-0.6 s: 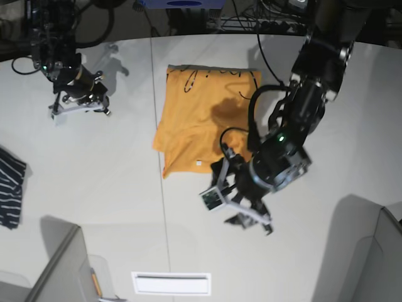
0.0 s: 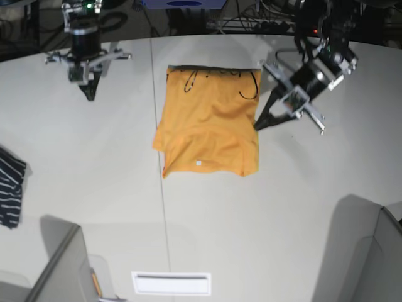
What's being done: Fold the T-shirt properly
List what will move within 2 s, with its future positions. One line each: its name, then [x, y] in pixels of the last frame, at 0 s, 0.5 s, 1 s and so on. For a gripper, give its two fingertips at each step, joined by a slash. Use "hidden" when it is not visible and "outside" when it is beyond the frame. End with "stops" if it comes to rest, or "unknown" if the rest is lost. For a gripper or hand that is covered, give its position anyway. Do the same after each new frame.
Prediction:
robot's left gripper: [259, 128]/[259, 128] [271, 48]/[271, 48] outside outside [259, 3]/[258, 3]
robot's right gripper: [91, 101]/[91, 101] [103, 40]/[103, 40] outside outside outside

